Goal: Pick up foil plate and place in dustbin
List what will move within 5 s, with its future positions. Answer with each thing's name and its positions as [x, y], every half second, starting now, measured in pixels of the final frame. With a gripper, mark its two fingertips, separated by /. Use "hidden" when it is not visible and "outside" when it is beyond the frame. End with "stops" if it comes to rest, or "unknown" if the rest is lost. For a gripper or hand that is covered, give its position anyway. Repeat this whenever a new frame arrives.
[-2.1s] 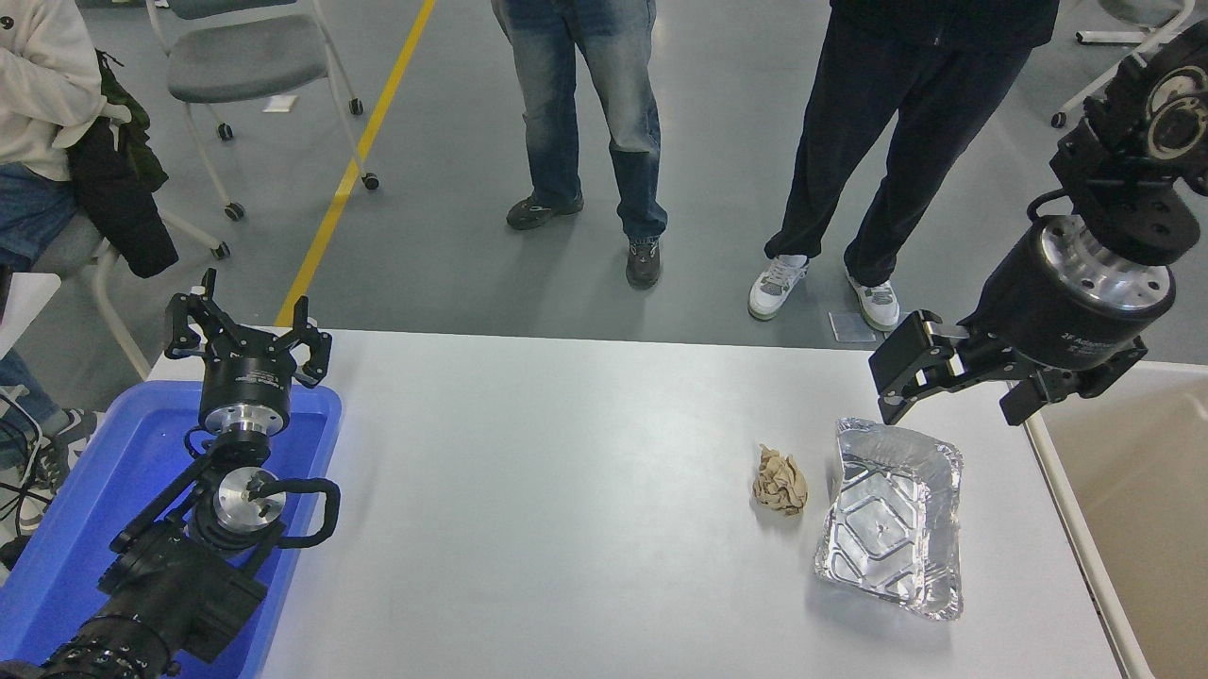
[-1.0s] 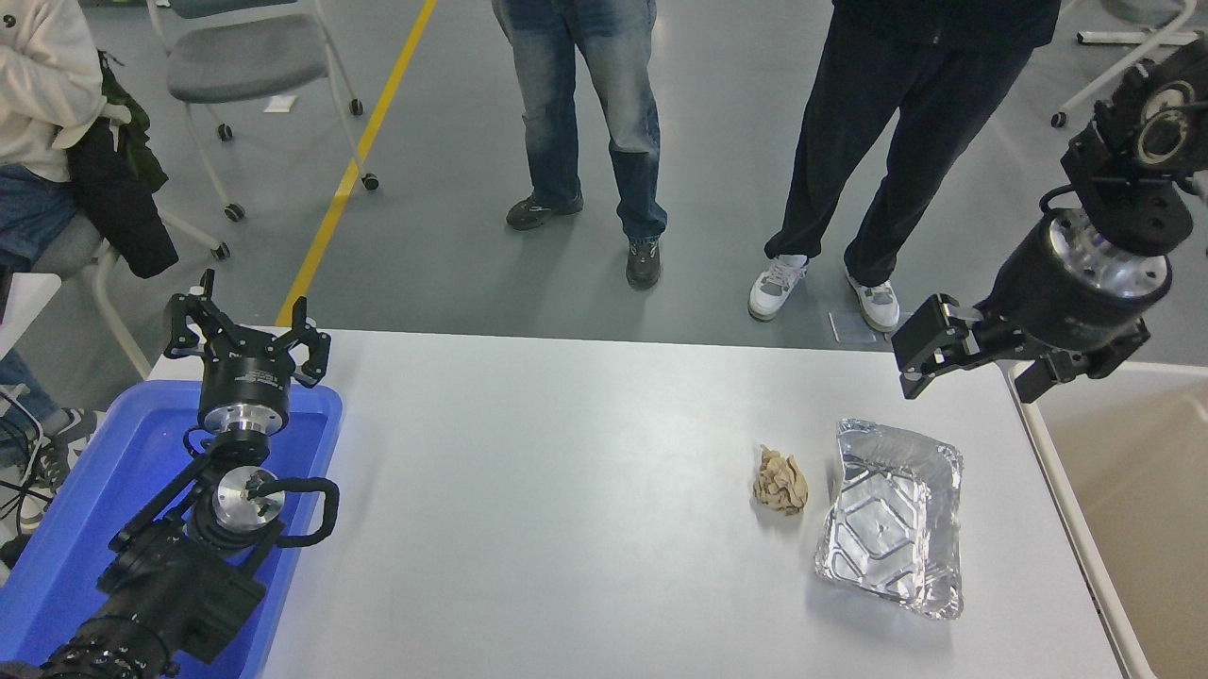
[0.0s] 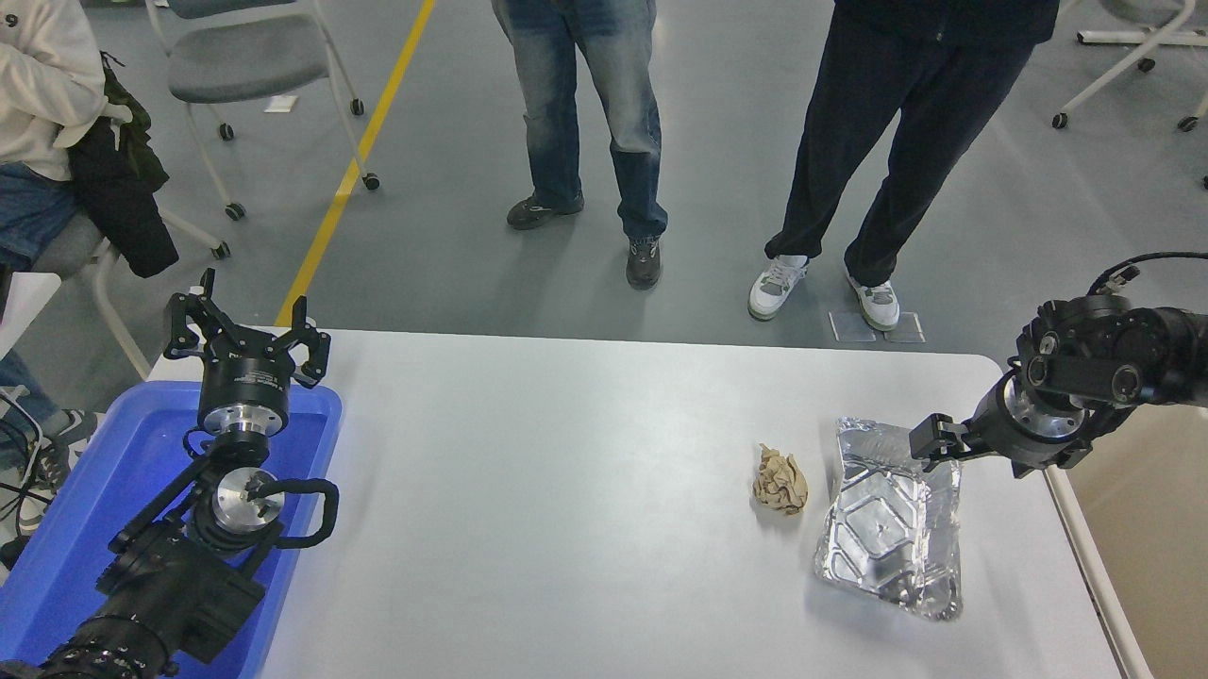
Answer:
silver foil plate: [893, 519] [893, 519] [893, 519] [895, 519] [906, 523] [925, 508] [972, 428] [1071, 325] [1180, 252] [1206, 225] [1206, 297]
robot's right gripper: [934, 467]/[1019, 473] [930, 507]/[1012, 513] [930, 523]/[999, 529] [936, 518]/[988, 523] [953, 526]/[953, 526] [958, 509]/[958, 509] [1001, 425]/[1001, 425] [1103, 311]/[1103, 311] outside outside outside

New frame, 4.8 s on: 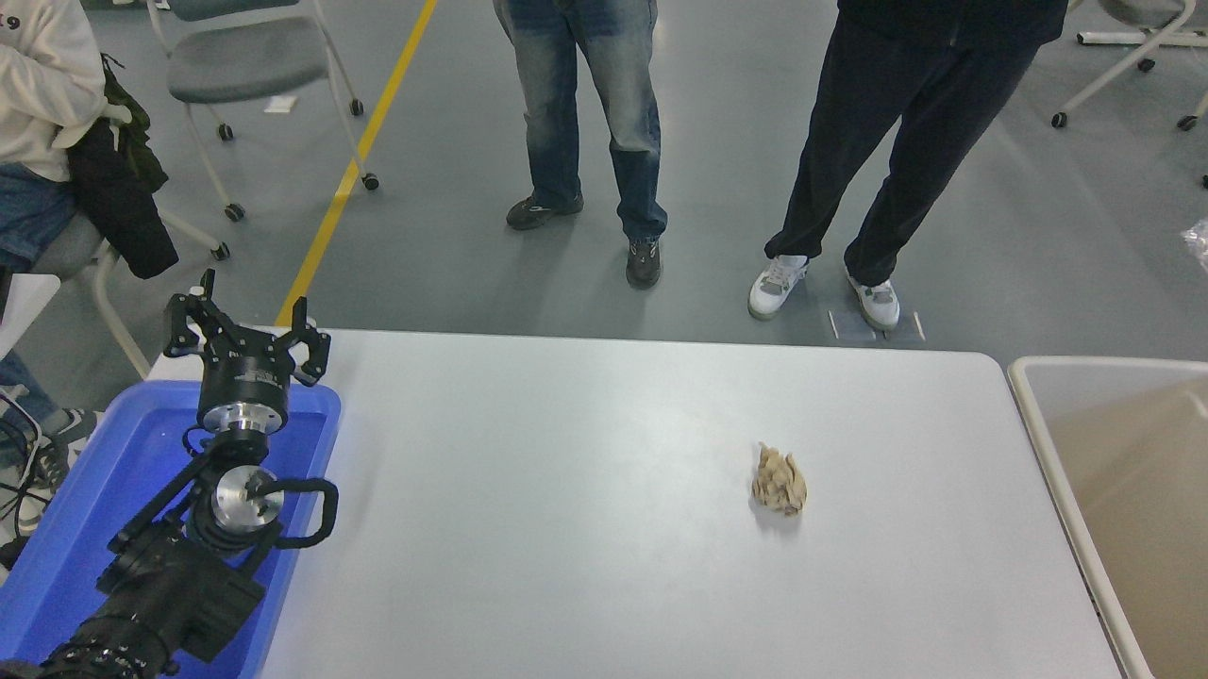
silver foil plate: [1206, 230] [1206, 409] [1170, 492] hidden hidden hidden hidden hidden hidden hidden hidden
robot's right gripper: outside outside outside outside outside outside [1200, 290]/outside [1060, 290]/[1121, 347] [966, 293]/[1052, 316] [900, 312]/[998, 308] [883, 346]/[989, 334]

